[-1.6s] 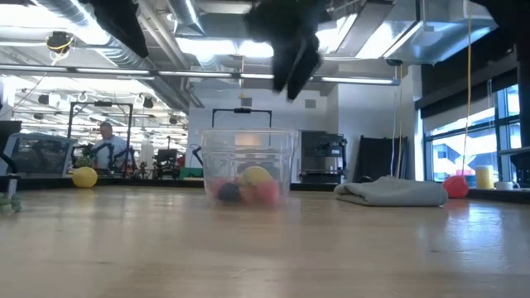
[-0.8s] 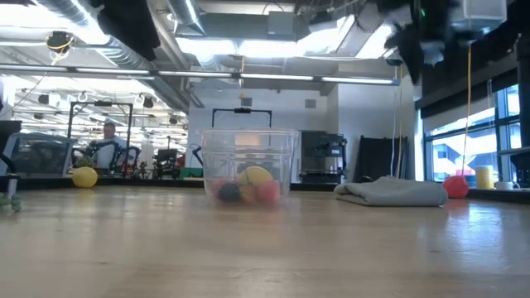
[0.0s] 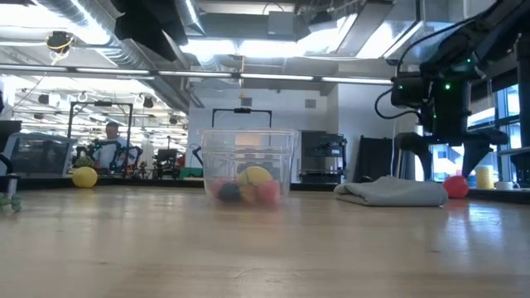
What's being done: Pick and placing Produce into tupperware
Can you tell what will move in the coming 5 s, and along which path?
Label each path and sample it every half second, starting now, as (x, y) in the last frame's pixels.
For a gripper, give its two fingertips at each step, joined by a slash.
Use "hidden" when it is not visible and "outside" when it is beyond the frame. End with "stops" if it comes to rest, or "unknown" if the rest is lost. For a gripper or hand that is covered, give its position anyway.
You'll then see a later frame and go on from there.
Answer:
red round fruit: (455, 187) (455, 187) (455, 187) (454, 187) (452, 187) (448, 187) (446, 187) (366, 109) (305, 49) (266, 126) (273, 168)
robot's left gripper: (176, 59)/(186, 45) (179, 58)/(189, 44) (180, 61)/(191, 47) (181, 60)/(190, 48) (182, 60)/(189, 48) (182, 59)/(188, 49) (182, 60)/(188, 49) (183, 60)/(190, 49) (180, 67)/(187, 59) (175, 70)/(181, 64) (175, 70)/(181, 63)
robot's right gripper: (426, 179)/(461, 178) (431, 188)/(467, 189) (431, 191)/(465, 191) (428, 191)/(461, 191) (430, 193)/(460, 194) (436, 201)/(456, 200) (437, 201)/(455, 200) (353, 119)/(363, 128) (290, 35)/(294, 50) (252, 134)/(257, 141) (256, 115)/(268, 132)

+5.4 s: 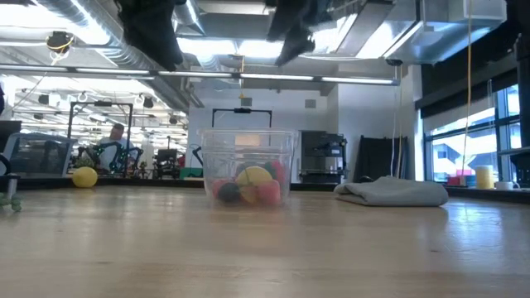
robot's left gripper: (175, 70)/(181, 63) (176, 73)/(183, 67) (157, 97)/(168, 96) (138, 125)/(159, 127) (128, 127)/(153, 131) (105, 127)/(133, 135) (55, 163)/(89, 172) (71, 169)/(104, 176) (74, 169)/(107, 175) (66, 178)/(99, 184) (73, 178)/(101, 183)
robot's right gripper: (269, 47)/(276, 71) (321, 20)/(328, 38) (349, 39)/(356, 60) (344, 32)/(352, 55) stops

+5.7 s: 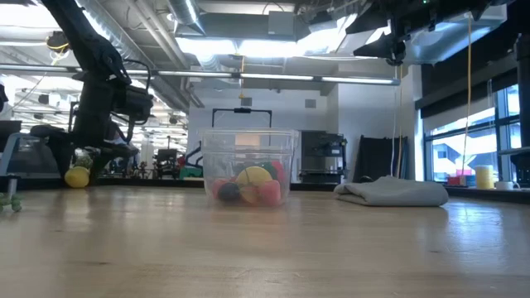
yellow lemon: (78, 177) (69, 175) (60, 173) (51, 171) (86, 152) (176, 126) (243, 123) (245, 159) (239, 168) stops
robot's left gripper: (66, 179)/(91, 185) (66, 180)/(88, 185) (65, 180)/(85, 185) (46, 182)/(66, 187) (73, 171)/(92, 169) (190, 128)/(202, 115) (255, 135)/(264, 123) (260, 145)/(270, 136) (218, 30)/(228, 22) (159, 23)/(164, 12) (139, 52)/(144, 41)
robot's right gripper: (344, 32)/(352, 53) (344, 32)/(352, 53) (344, 32)/(352, 53) (345, 33)/(352, 53) (345, 33)/(352, 53) (344, 33)/(352, 53) (344, 32)/(352, 54) (344, 32)/(352, 54) (348, 29)/(355, 51) (388, 20)/(395, 40) (397, 39)/(403, 60)

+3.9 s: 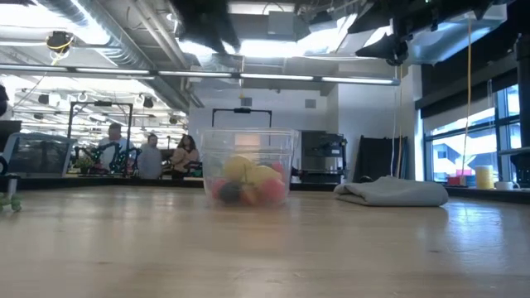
robot's left gripper: (231, 58)/(240, 51) (166, 16)/(171, 5) (143, 44)/(147, 33) (140, 68)/(145, 58) (142, 91)/(148, 82) stops
robot's right gripper: (346, 31)/(353, 53) (384, 21)/(392, 41) (396, 33)/(401, 53) (406, 43)/(410, 65) (404, 57)/(408, 77) (399, 92)/(405, 105) stops

